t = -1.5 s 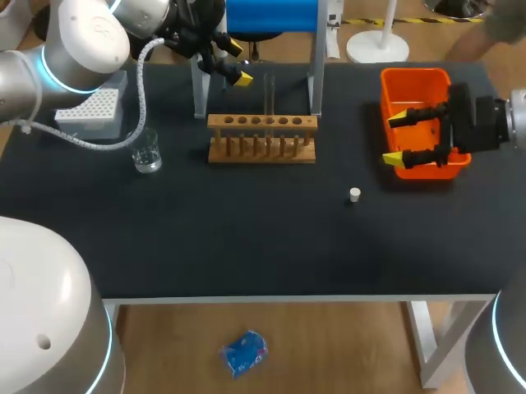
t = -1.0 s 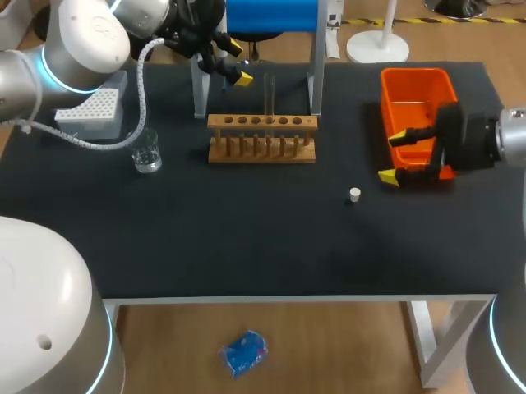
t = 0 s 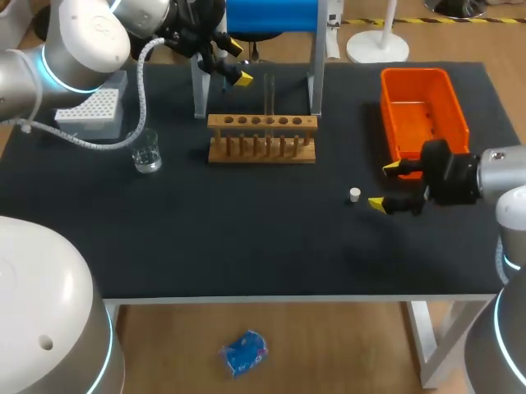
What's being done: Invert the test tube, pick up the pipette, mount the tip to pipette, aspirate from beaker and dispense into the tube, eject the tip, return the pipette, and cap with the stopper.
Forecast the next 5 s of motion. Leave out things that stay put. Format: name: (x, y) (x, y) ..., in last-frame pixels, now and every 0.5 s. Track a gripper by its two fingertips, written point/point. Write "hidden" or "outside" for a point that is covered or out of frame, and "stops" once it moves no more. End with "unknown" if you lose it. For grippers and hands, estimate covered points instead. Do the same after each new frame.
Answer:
small white stopper: (355, 195) (355, 195) (355, 195) (355, 195) (355, 195) (355, 195) (355, 195) (355, 195) (356, 192) (357, 187) (358, 169)
robot's right gripper: (368, 201)/(381, 173) (366, 208)/(379, 180) (356, 208)/(371, 182) (353, 201)/(361, 187) (350, 200)/(358, 188) (349, 200)/(357, 187) (345, 197)/(353, 185) (346, 195)/(352, 186) (348, 193)/(351, 188) (349, 187)/(352, 181) (350, 169)/(352, 163)

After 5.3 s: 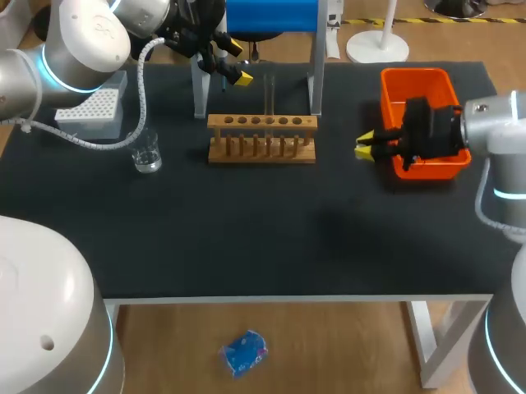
small white stopper: (361, 152) (348, 112) (340, 105) (326, 91) (314, 79) (309, 76) (294, 71) (277, 67) (273, 67) (270, 67) (269, 68)
robot's right gripper: (354, 152)/(355, 146) (341, 112)/(341, 106) (340, 111)/(340, 105) (324, 92)/(324, 86) (307, 79)/(306, 73) (305, 78)/(305, 72) (285, 70)/(285, 64) (271, 66)/(270, 60) (266, 67)/(265, 61) stops

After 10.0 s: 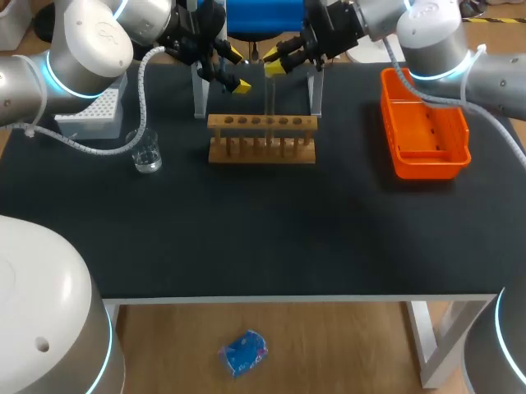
robot's right gripper: (263, 71)/(261, 65) (264, 71)/(263, 66) (263, 70)/(262, 65) (265, 75)/(264, 69) (266, 77)/(264, 72) (265, 80)/(264, 75) (266, 83)/(264, 78) (267, 88)/(265, 80) (269, 91)/(263, 65) (266, 71)/(265, 65) (266, 70)/(266, 70)

